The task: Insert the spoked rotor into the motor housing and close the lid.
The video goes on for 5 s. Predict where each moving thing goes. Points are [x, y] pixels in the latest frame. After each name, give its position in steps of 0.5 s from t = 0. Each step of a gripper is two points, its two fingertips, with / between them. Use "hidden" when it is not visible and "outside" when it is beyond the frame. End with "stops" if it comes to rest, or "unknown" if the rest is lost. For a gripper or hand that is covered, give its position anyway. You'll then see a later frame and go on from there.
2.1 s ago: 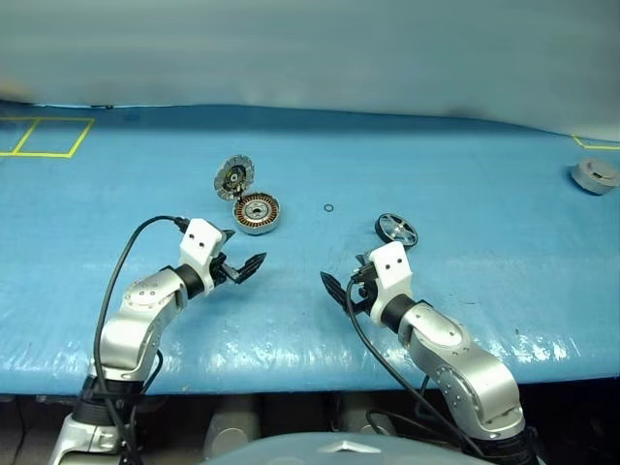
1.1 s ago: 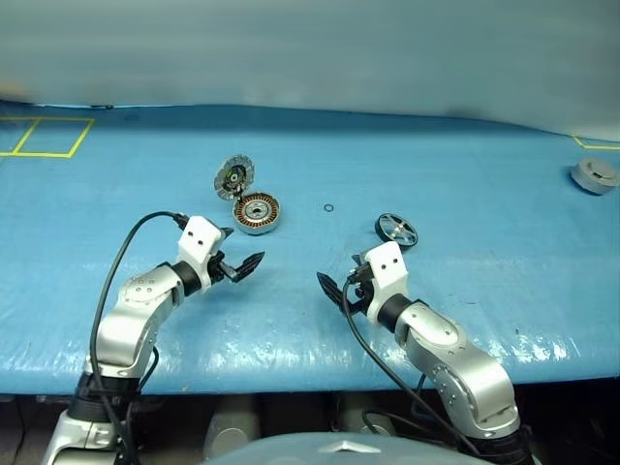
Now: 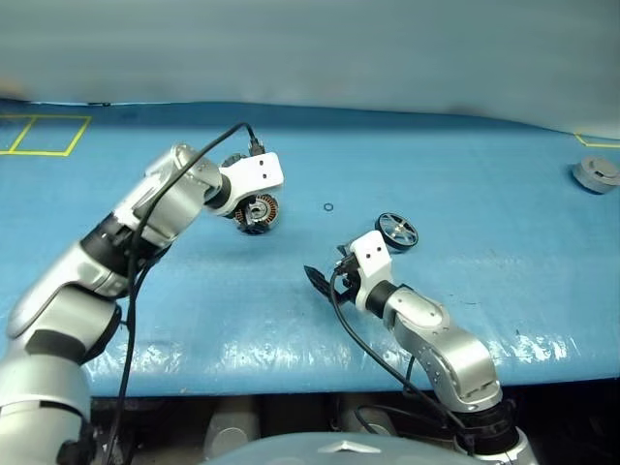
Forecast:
motor housing with copper coils: [257, 213] [257, 213] [257, 213] [257, 213] [257, 214] [256, 224] [259, 263] [261, 279] [267, 277] [266, 276] [262, 278]
round silver motor lid: [234, 177] hidden hidden hidden hidden hidden [252, 216] [266, 230] [269, 230] [261, 230] [257, 231]
left gripper: [252, 206]/[262, 231] [252, 207]/[259, 233] [256, 207]/[262, 234] [258, 209]/[262, 236] [256, 214]/[259, 237] [257, 226]/[256, 242] [256, 266]/[250, 283] [258, 282]/[248, 302] [265, 272]/[262, 299] [270, 252]/[304, 284] [248, 273]/[287, 296]
right gripper: [304, 265]/[337, 247] [304, 268]/[337, 249] [303, 272]/[336, 253] [304, 274]/[337, 254] [306, 274]/[339, 256] [307, 272]/[341, 254] [307, 270]/[341, 253] [309, 270]/[343, 255] [310, 254]/[346, 241] [300, 195]/[341, 192] [304, 204]/[341, 201]

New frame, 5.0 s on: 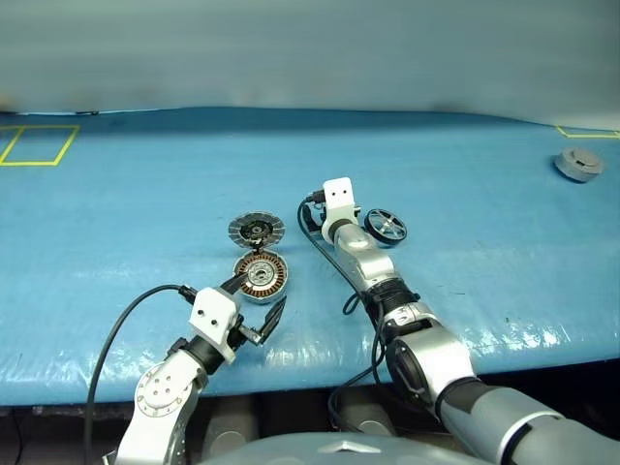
small black ring washer: hidden hidden hidden hidden [298, 263] [263, 276] [259, 277] hidden hidden hidden hidden
left gripper: [248, 273]/[287, 296] [244, 280]/[282, 300] [236, 282]/[277, 303] [226, 288]/[266, 308] [222, 288]/[261, 310] [224, 287]/[263, 308] [228, 289]/[265, 311] stops
right gripper: [304, 204]/[341, 201] [299, 206]/[336, 201] [313, 212]/[319, 211] [315, 241]/[321, 237] [295, 266]/[302, 259] [262, 279]/[267, 273] stops

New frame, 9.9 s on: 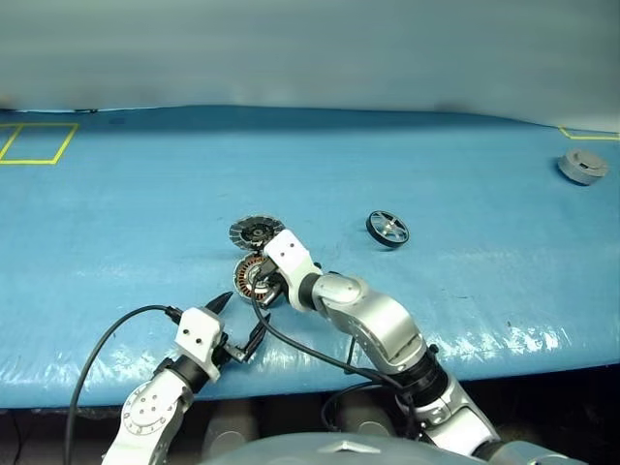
spoked rotor: [388, 229] [388, 229] [388, 229] [388, 229] [388, 229] [389, 229] [389, 231] [384, 230] [351, 235] [308, 251] [265, 267]
right gripper: [261, 280]/[266, 274] [259, 279]/[265, 273] [256, 282]/[264, 273] [317, 240]/[327, 234] [375, 222]/[388, 214] [388, 228]/[400, 218] [389, 237]/[399, 227] [384, 235]/[389, 228] [350, 242]/[355, 235] [310, 258]/[314, 250] [270, 273]/[273, 265]

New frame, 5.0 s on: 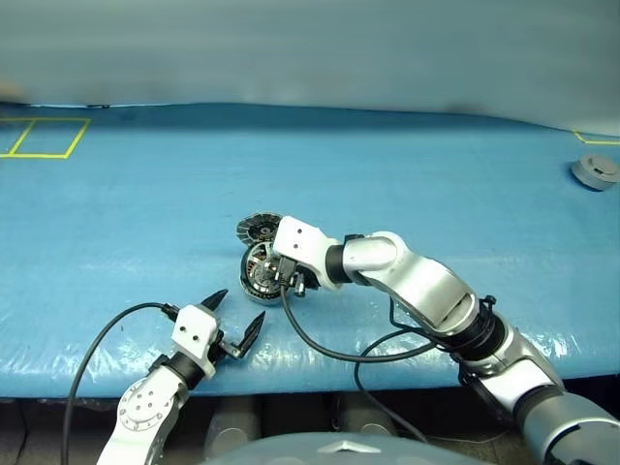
round silver motor lid: [264, 230] [270, 230] [273, 232] [274, 232] [266, 238] [265, 257] [263, 274] stops
right gripper: [270, 273]/[273, 265] [272, 286]/[276, 267] [276, 300]/[284, 263] [317, 270]/[321, 249] [301, 215]/[305, 211] [260, 254]/[264, 250] [251, 281]/[260, 268] [239, 288]/[262, 251] [241, 286]/[261, 252] stops

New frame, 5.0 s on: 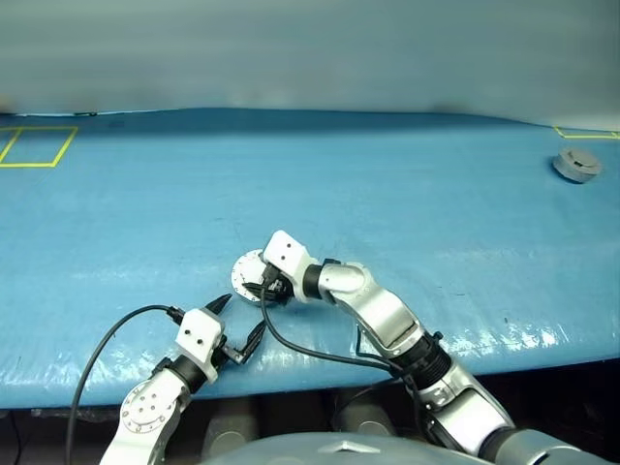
motor housing with copper coils: [260, 279] [260, 279] [258, 279] [258, 279] [261, 278] [263, 277] [263, 277] [263, 277] [268, 279] [275, 281] [276, 281]
round silver motor lid: [260, 275] [260, 275] [258, 275] [258, 275] [261, 274] [263, 273] [263, 273] [263, 273] [267, 274] [274, 274] [276, 274]
left gripper: [232, 294]/[267, 318] [232, 295]/[268, 319] [232, 296]/[267, 319] [230, 295]/[266, 317] [214, 288]/[245, 306] [203, 276]/[221, 286] [223, 265]/[235, 272] [244, 254]/[248, 258] [252, 252]/[255, 254] [259, 251]/[263, 254] [260, 251]/[263, 254]
right gripper: [242, 284]/[259, 256] [243, 285]/[257, 268] [240, 286]/[254, 271] [240, 283]/[252, 270] [242, 281]/[254, 269] [244, 281]/[255, 269] [244, 281]/[255, 269] [243, 281]/[256, 269] [267, 284]/[285, 275] [306, 288]/[331, 284] [312, 278]/[323, 276]

